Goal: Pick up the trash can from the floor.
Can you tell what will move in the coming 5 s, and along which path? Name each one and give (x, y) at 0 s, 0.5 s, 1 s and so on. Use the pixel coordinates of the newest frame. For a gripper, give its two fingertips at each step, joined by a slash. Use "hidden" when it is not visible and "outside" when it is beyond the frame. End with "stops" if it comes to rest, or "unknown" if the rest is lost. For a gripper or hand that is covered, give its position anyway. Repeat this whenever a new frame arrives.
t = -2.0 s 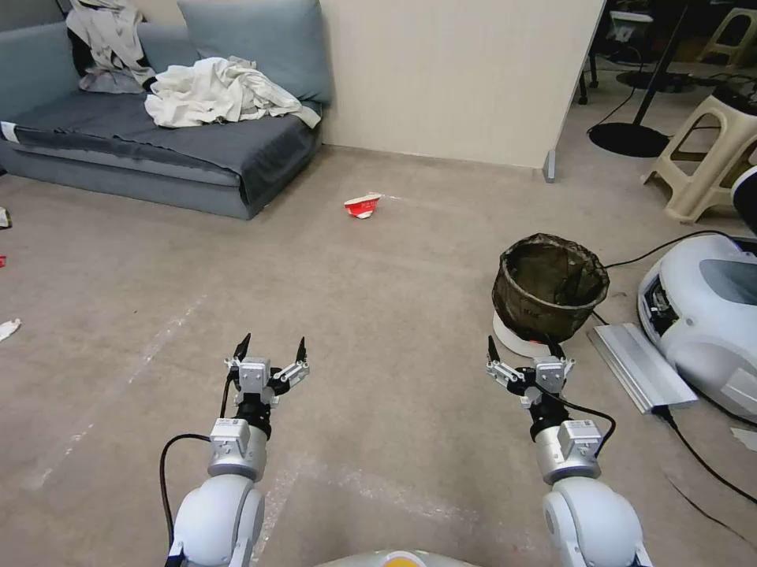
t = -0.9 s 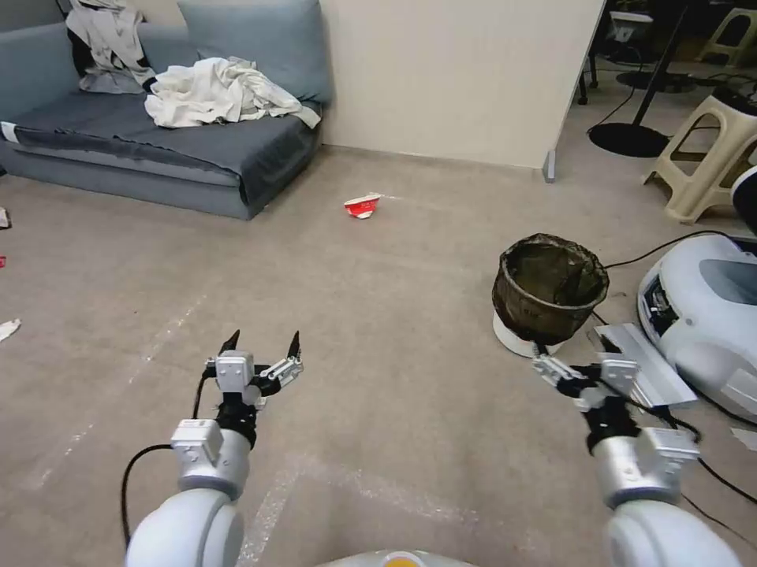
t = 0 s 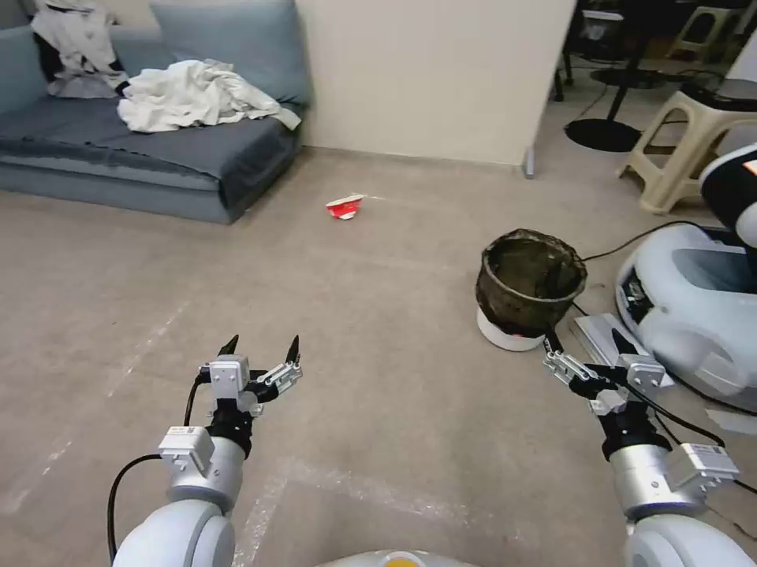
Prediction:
trash can with black liner: (529, 288) (460, 279) (392, 271) (390, 271) (390, 281) (392, 301) (394, 321) (394, 349) (394, 360) stops
robot's left gripper: (238, 337)/(298, 336) (238, 336)/(298, 335) (237, 336)/(296, 335) (237, 336)/(296, 334) (238, 336)/(298, 334) (241, 335)/(300, 334) (242, 334)/(301, 333) (243, 334)/(301, 333) (246, 329)/(303, 329) (287, 325)/(337, 327) (325, 340)/(371, 341)

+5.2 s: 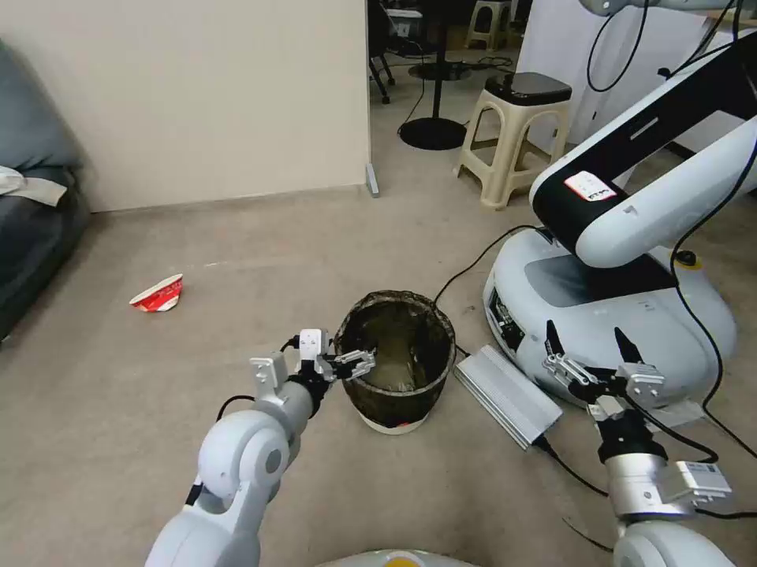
trash can with black liner: (394, 360) (394, 360) (394, 360) (394, 360) (394, 360) (393, 361) (382, 371) (380, 367) (380, 360) (382, 364) (375, 360)
robot's left gripper: (332, 341)/(378, 341) (328, 332)/(374, 331) (322, 333)/(368, 335) (325, 337)/(370, 340) (328, 343)/(372, 344) (336, 348)/(358, 349) (324, 355)/(342, 355) (318, 366)/(332, 366) (327, 361)/(333, 361) (328, 356)/(329, 356) (323, 348)/(324, 348)

